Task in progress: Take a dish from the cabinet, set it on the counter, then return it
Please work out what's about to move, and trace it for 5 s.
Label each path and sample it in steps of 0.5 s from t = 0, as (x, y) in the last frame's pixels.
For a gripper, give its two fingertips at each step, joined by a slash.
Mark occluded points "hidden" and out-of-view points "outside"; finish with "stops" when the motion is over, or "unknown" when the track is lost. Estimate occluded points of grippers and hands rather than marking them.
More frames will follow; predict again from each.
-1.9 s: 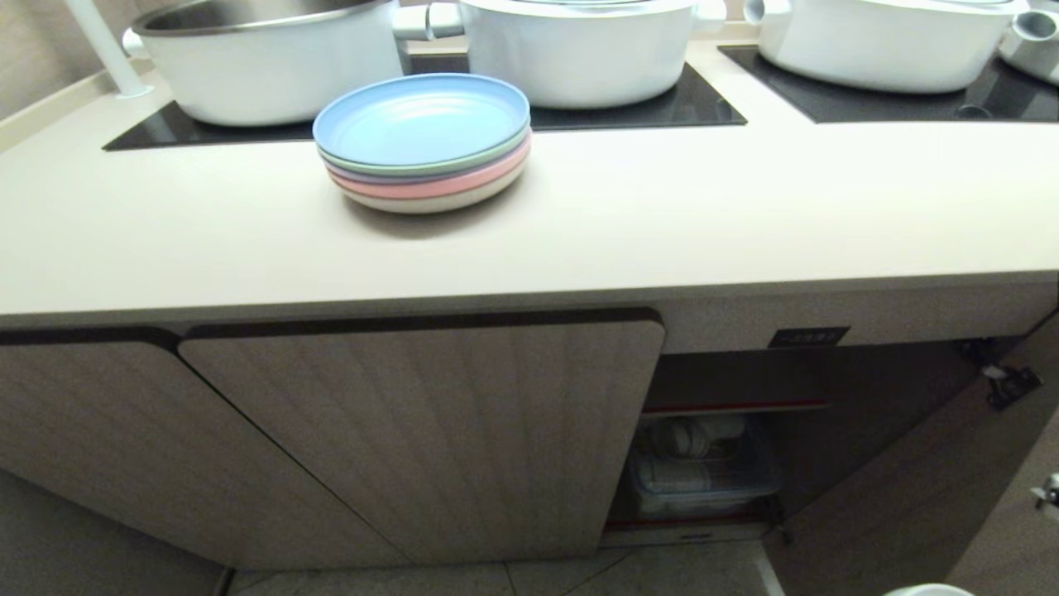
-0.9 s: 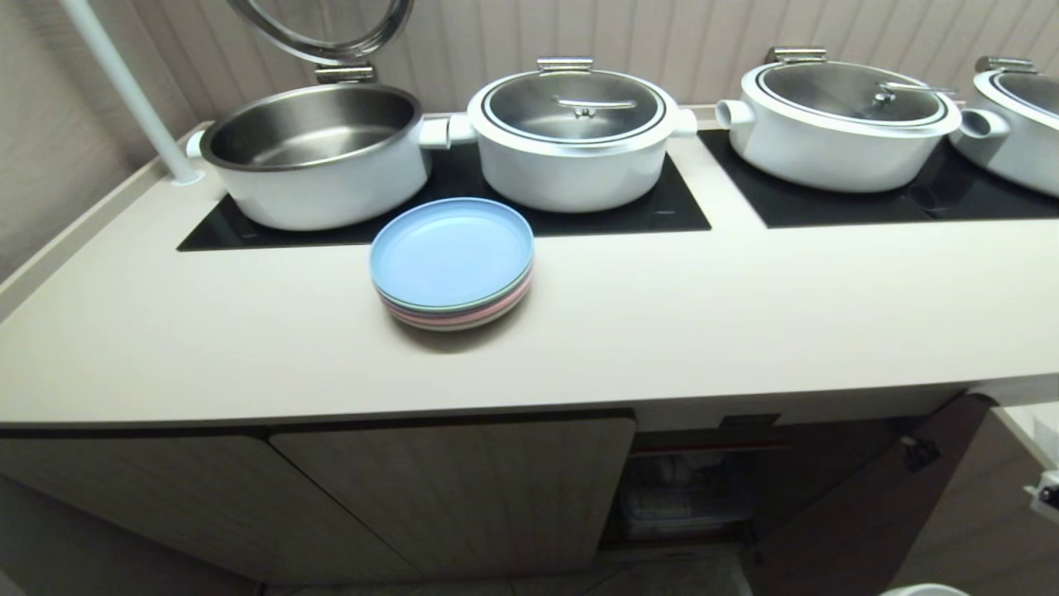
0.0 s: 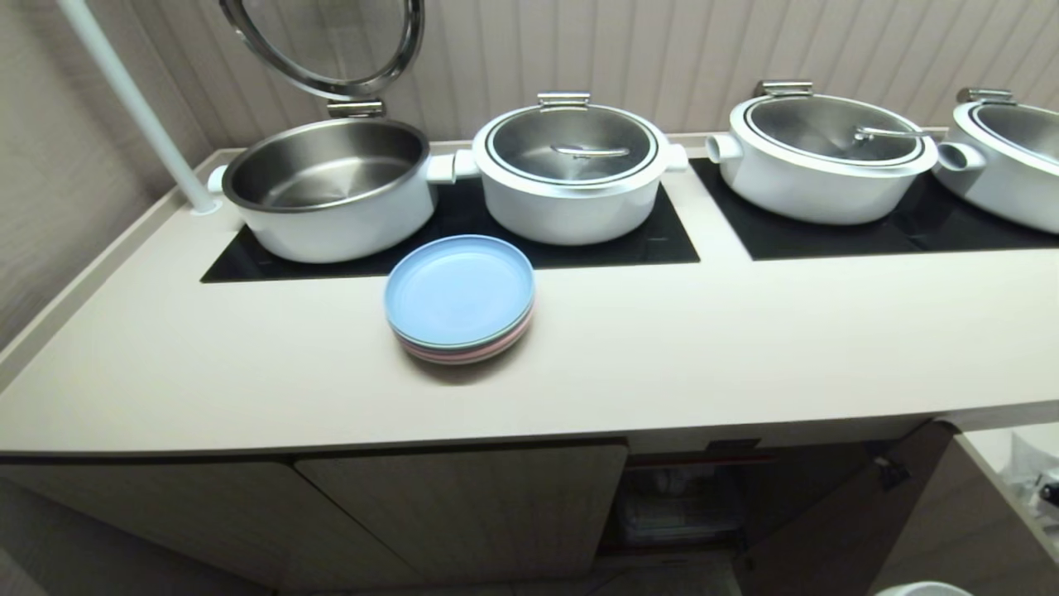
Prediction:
white bowl: (923, 593) (923, 593) (923, 593) (920, 592) (898, 586) (849, 521) (800, 457) (763, 405) (749, 378) (736, 351) (721, 348)
robot's right gripper: outside outside outside outside outside (905, 560)/(912, 560) (847, 469)/(855, 470) (799, 416)/(805, 419) (790, 379)/(797, 382) (772, 372)/(777, 375) (742, 368)/(747, 371)

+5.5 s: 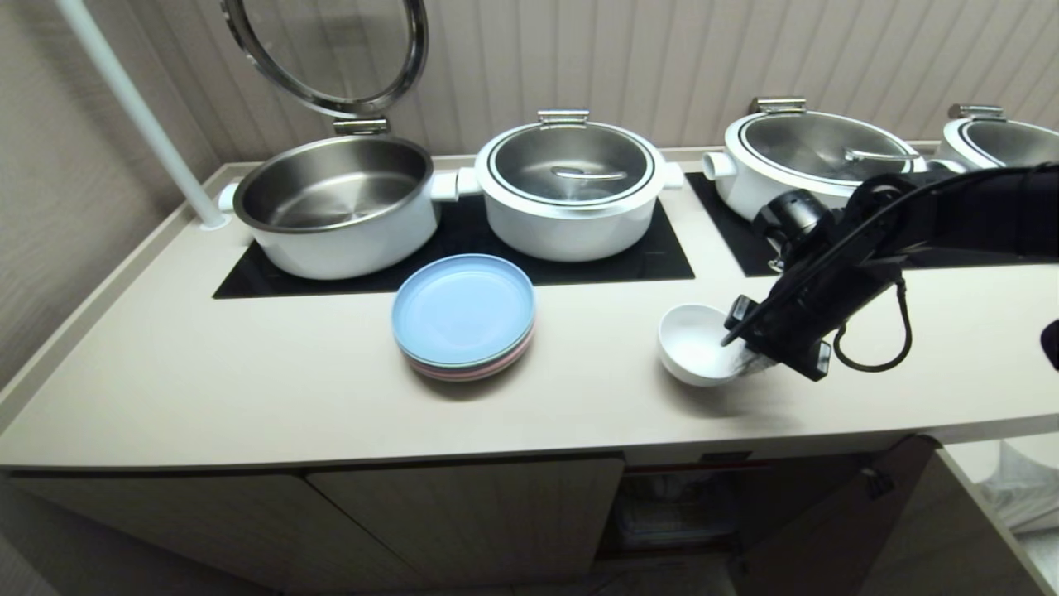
robot's right gripper: (733, 368)/(738, 371) (730, 368)/(735, 371) (736, 370)/(741, 373) (734, 372)/(739, 374) (728, 373)/(733, 376) (725, 375)/(731, 378) (723, 376)/(728, 379) (721, 374)/(726, 377) (722, 374)/(727, 377) (710, 368)/(740, 382) (695, 359)/(752, 387)

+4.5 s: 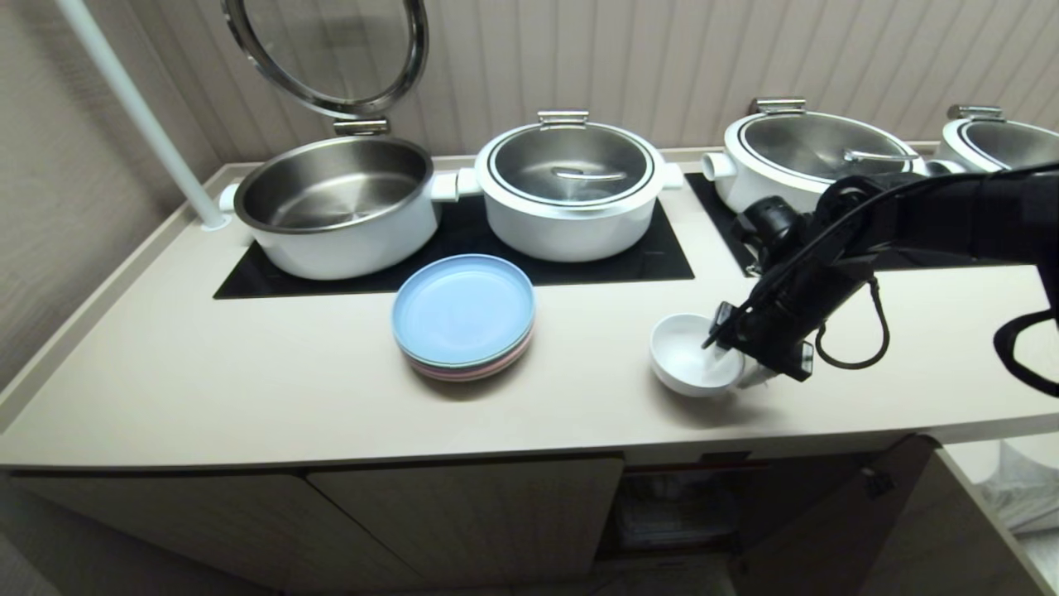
robot's right gripper: (709, 367)/(741, 383) (694, 358)/(752, 387) (690, 347)/(758, 380) (696, 337)/(769, 374) (703, 337)/(782, 373) (735, 350)/(769, 365) (766, 366)/(769, 367) (786, 358)/(789, 359) (825, 333)/(828, 334) (942, 316)/(946, 317) outside

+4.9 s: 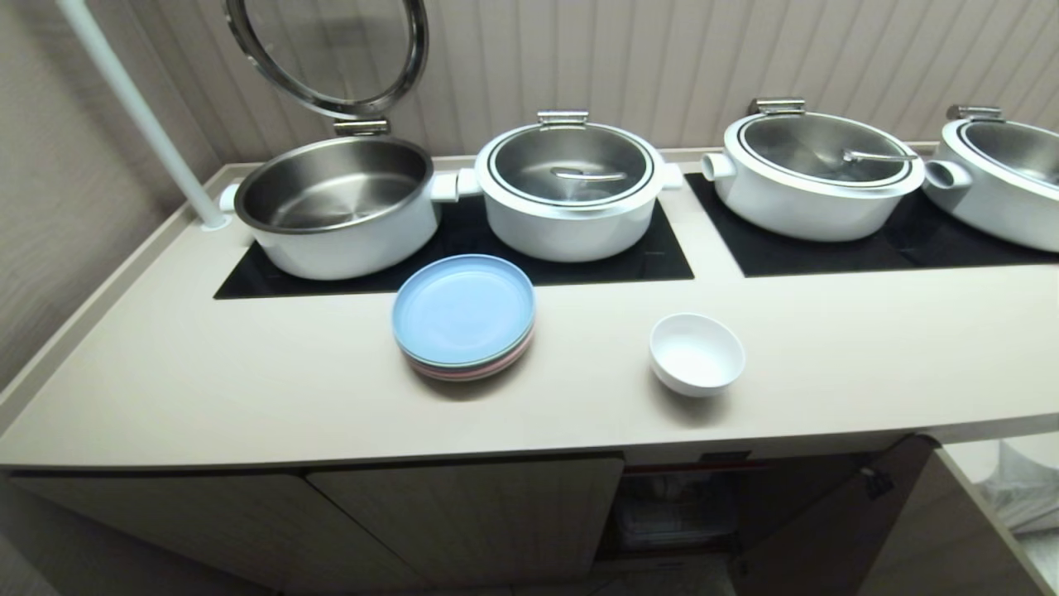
robot's right gripper: outside outside outside outside outside outside outside outside outside outside (983, 263)/(987, 263)

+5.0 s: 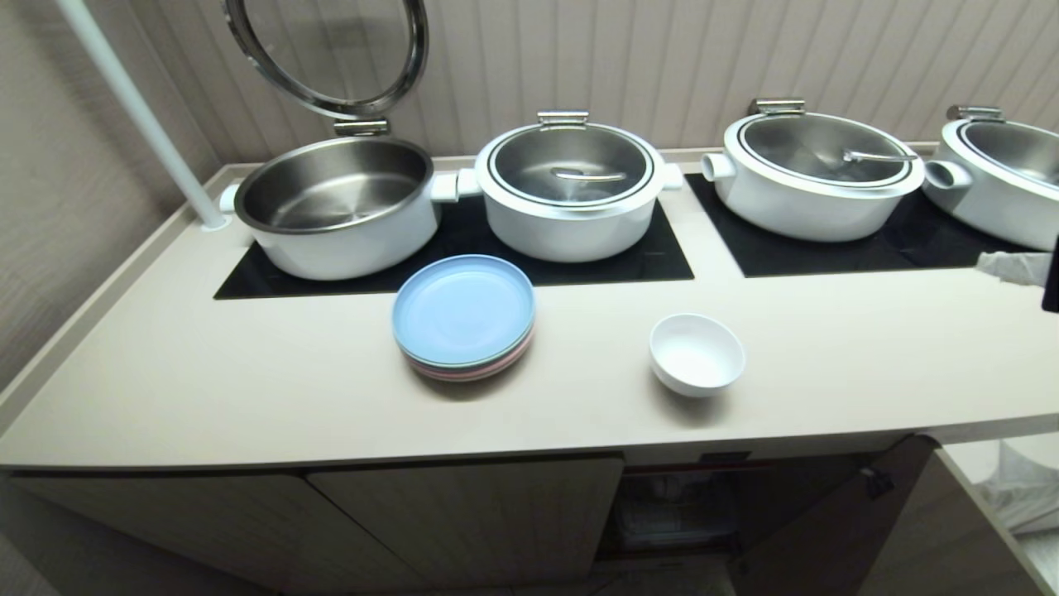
robot's right gripper: (983, 263)/(987, 263) (889, 263)/(892, 263) (809, 289)/(812, 289) (768, 301)/(770, 301) (749, 315)/(762, 312) (722, 325)/(767, 317) (707, 337)/(763, 325) (693, 353)/(752, 339) (683, 363)/(743, 349) stops

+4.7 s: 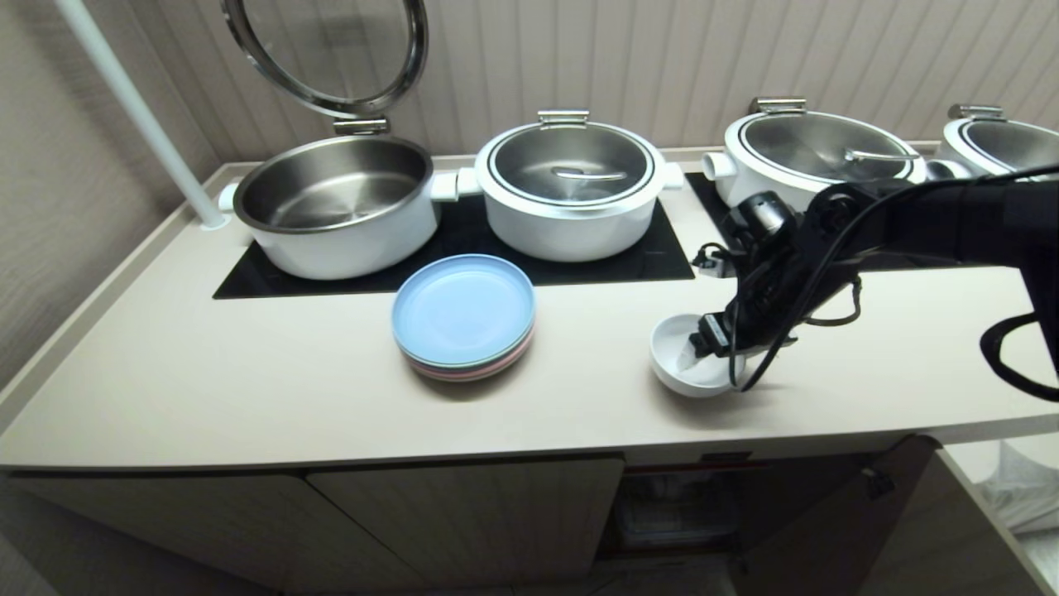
robot's right gripper: (681, 367)/(741, 353) (679, 369)/(739, 354) (685, 367)/(731, 356) (707, 362)/(715, 360) (704, 360)/(712, 358) (704, 360)/(712, 359) (705, 359)/(713, 358) (707, 357)/(715, 356) (716, 354)/(723, 354) (728, 353)/(734, 353) (736, 351)/(744, 352)

